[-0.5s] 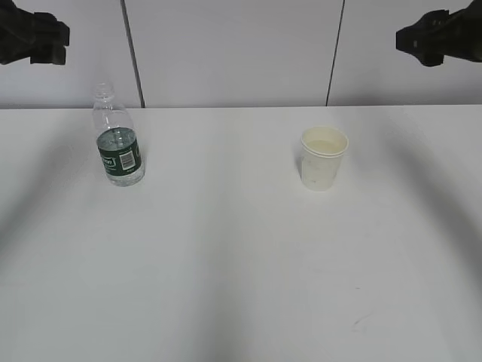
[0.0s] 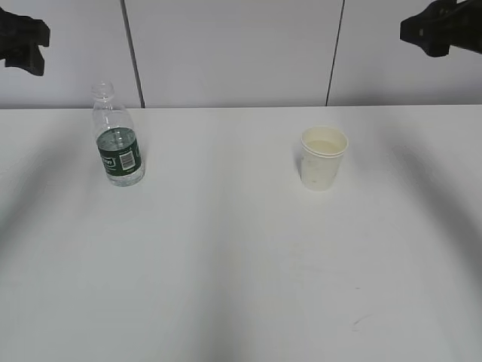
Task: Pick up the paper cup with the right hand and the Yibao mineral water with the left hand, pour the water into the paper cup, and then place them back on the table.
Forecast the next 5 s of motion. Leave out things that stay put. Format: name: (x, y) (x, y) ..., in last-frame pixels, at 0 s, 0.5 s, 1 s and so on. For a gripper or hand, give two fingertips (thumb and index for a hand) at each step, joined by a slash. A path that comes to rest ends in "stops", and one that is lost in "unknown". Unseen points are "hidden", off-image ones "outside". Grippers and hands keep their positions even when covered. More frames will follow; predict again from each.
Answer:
left black robot hand: (38, 73)/(47, 36) (25, 87)/(32, 34) (13, 100)/(17, 32) outside outside outside outside outside outside outside outside
right black robot hand: (436, 54)/(402, 32) (437, 54)/(403, 33) (439, 54)/(403, 33) (446, 47)/(407, 25) (474, 65)/(430, 36) outside outside outside outside outside outside
robot's left gripper: outside/(28, 65) outside/(7, 83) outside/(8, 88) outside outside outside stops
robot's right gripper: (404, 35)/(444, 27) (405, 40)/(445, 33) (405, 37)/(445, 33) (408, 27)/(448, 23) (430, 37)/(473, 32) (446, 55)/outside (446, 59)/outside (446, 59)/outside (450, 57)/outside (468, 49)/outside outside

